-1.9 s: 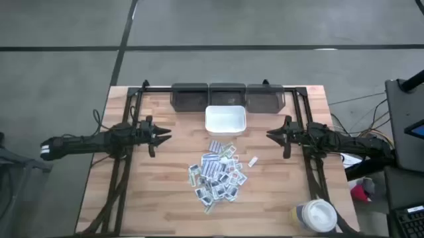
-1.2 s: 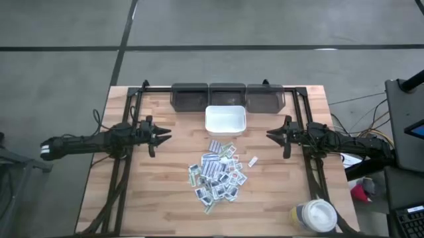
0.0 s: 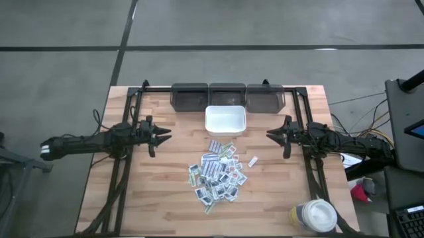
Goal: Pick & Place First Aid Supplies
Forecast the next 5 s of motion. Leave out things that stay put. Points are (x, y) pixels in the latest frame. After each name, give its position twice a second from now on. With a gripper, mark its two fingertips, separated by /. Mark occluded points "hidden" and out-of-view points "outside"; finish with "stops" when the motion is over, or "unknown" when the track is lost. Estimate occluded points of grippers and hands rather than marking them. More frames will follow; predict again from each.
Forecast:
robot's right gripper: (266, 135)/(266, 132) (268, 131)/(268, 129) (264, 143)/(264, 142) (259, 149)/(259, 148) (255, 155)/(257, 151) (256, 159)/(259, 153) (254, 157)/(257, 151) (255, 156)/(258, 151) (258, 154)/(259, 152) (257, 151)/(257, 151) (254, 146)/(254, 146)

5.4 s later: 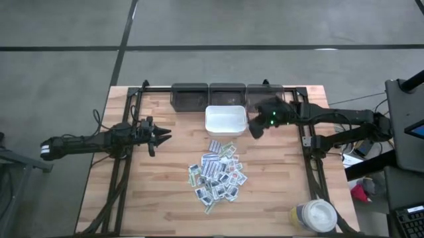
robot's right gripper: (248, 121)/(248, 121) (259, 96)/(259, 96) (265, 92)/(265, 92) (264, 95)/(264, 95) (264, 97)/(265, 96) (261, 104)/(264, 102) (244, 124)/(245, 122) (230, 152)/(230, 150) (231, 153)/(231, 151) (229, 152)/(232, 149) (228, 149)/(232, 147)

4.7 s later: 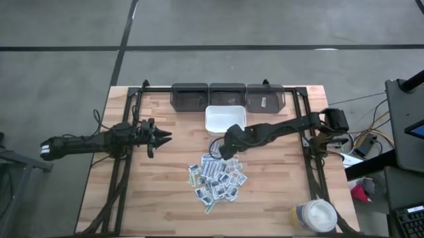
robot's right gripper: (227, 148)/(231, 145) (228, 149)/(232, 147) (222, 148)/(225, 146) (223, 149)/(226, 147) (229, 154)/(232, 152) (237, 152)/(240, 150) (236, 150)/(241, 147) (238, 149)/(242, 147) (242, 150)/(243, 149) (258, 147)/(258, 147) (251, 117)/(251, 117)

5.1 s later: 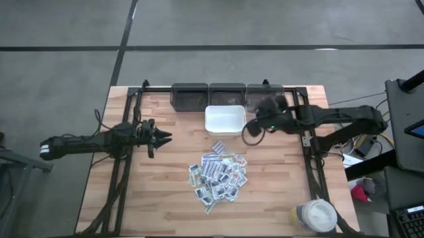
green-printed bandage packet: hidden hidden hidden (263, 95) (262, 98) (261, 101) (261, 102) stops
robot's right gripper: (255, 107)/(256, 107) (272, 83)/(272, 83) (268, 88)/(268, 88) (266, 95)/(266, 95) (264, 96)/(264, 96) (264, 100)/(264, 100) (264, 101)/(264, 101) stops

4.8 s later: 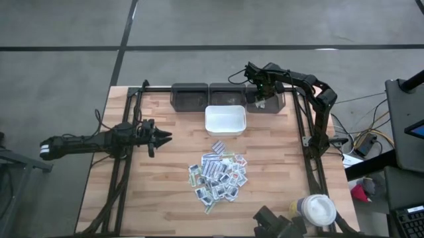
robot's right gripper: (261, 100)/(264, 99) (263, 102)/(269, 100) (251, 114)/(257, 113) (234, 143)/(240, 142) (230, 155)/(236, 153) (229, 155)/(235, 153) (231, 152)/(237, 150) (235, 154)/(241, 152) (245, 152)/(249, 150) stops

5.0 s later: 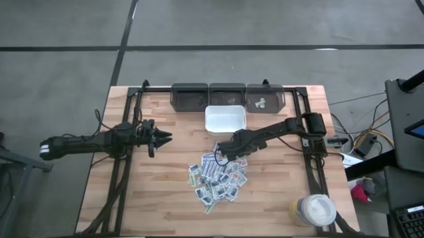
robot's right gripper: (244, 151)/(248, 150) (245, 151)/(247, 150) (255, 146)/(255, 146) (262, 113)/(262, 113) (270, 95)/(270, 95) (267, 101)/(267, 101) (265, 102)/(265, 102) (265, 101)/(267, 99) (274, 91)/(278, 90) (290, 92)/(293, 92) (289, 97)/(292, 96)

